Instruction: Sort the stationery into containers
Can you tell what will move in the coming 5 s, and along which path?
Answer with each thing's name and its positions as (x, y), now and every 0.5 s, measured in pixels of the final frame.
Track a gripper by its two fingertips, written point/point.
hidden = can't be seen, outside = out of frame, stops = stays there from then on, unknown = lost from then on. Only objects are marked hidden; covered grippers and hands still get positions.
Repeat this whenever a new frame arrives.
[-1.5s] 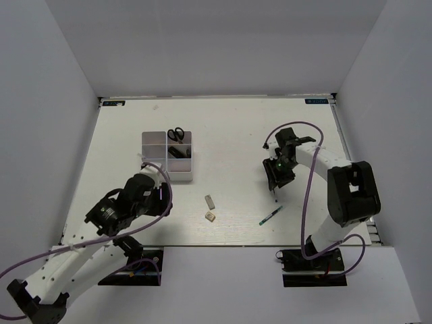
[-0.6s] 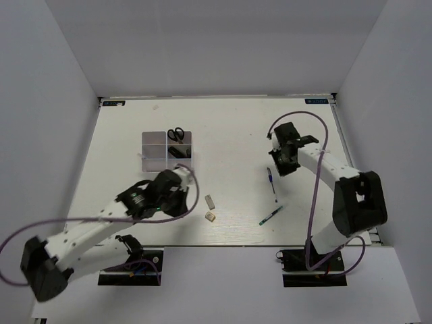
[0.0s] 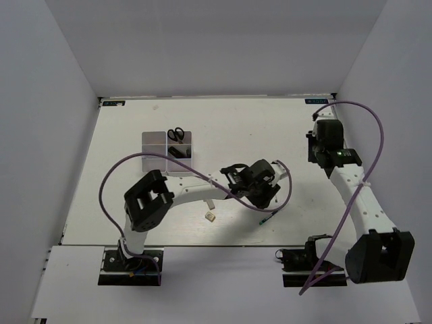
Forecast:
robot's left gripper: (261, 198)/(268, 206) (277, 204)/(284, 211) (275, 207)/(279, 212) (271, 208)/(271, 209) (230, 183)/(230, 184) (163, 149)/(164, 149) (149, 136)/(149, 136) (149, 132)/(150, 132) (150, 137)/(150, 137) (146, 133)/(147, 133) (144, 133)/(144, 132)
robot's right gripper: (314, 154)/(319, 153) (315, 156)/(320, 156) (317, 156)/(322, 156) (317, 156)/(323, 156) (308, 156)/(321, 157) (296, 165)/(296, 165) (288, 168)/(288, 168) (288, 169)/(288, 169) (285, 171)/(288, 170) stops

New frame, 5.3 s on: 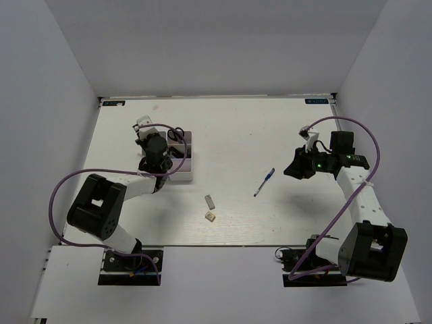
blue pen: (265, 182) (265, 182) (265, 182) (265, 182) (265, 182) (265, 182) (266, 182) (265, 178) (243, 160) (196, 150) (176, 152)
robot's left gripper: (146, 131)/(147, 131) (148, 138)/(149, 138) (147, 140)/(150, 139) (147, 141)/(153, 138) (172, 135)/(176, 135) (167, 203)/(183, 206) (158, 223)/(174, 225) (157, 225)/(173, 226) (154, 226)/(170, 226) (146, 222)/(163, 222) (144, 224)/(161, 223)
robot's right gripper: (284, 172)/(288, 170) (284, 172)/(288, 170) (285, 172)/(288, 170) (285, 172)/(289, 170) (287, 169)/(288, 169) (266, 174)/(277, 174) (268, 175)/(279, 176) (272, 175)/(273, 175) (255, 168)/(255, 168) (188, 138)/(188, 138) (168, 149)/(168, 149)

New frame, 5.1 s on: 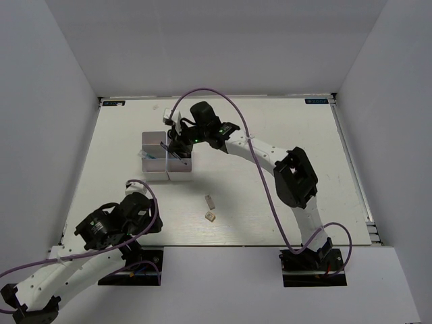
blue pen: (173, 153) (174, 170) (174, 171) (174, 171) (174, 171) (174, 171) (174, 171) (174, 171) (174, 171) (174, 171) hidden
robot's left gripper: (144, 224)/(161, 223) (155, 222)/(163, 222) (187, 207)/(196, 207) (200, 198)/(212, 195) (209, 198)/(213, 197) (193, 185)/(196, 184) (139, 164)/(142, 161) (142, 158)/(145, 155) (145, 157)/(150, 153) (159, 155)/(159, 155) (192, 204)/(209, 202)
robot's right gripper: (168, 149)/(168, 149) (172, 157)/(172, 155) (236, 152)/(242, 148) (272, 179)/(272, 179) (275, 175)/(275, 175) (273, 176)/(273, 176) (268, 177)/(271, 177) (266, 181)/(269, 181) (267, 180)/(271, 180) (270, 180)/(270, 180) (269, 179)/(282, 177)

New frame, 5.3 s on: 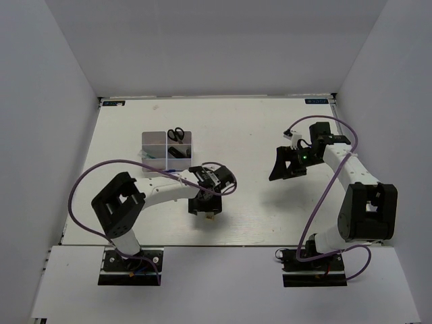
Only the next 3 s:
robot's left gripper: (197, 213)/(214, 213) (201, 219)/(217, 221) (201, 217)/(209, 218) (146, 174)/(153, 171) (147, 167)/(154, 163) (147, 168)/(156, 162) (153, 182)/(174, 179)
robot's right gripper: (270, 178)/(282, 177) (270, 178)/(282, 177) (270, 178)/(283, 177) (275, 178)/(275, 178) (274, 179)/(275, 179) (272, 180)/(277, 180) (278, 178)/(292, 173)

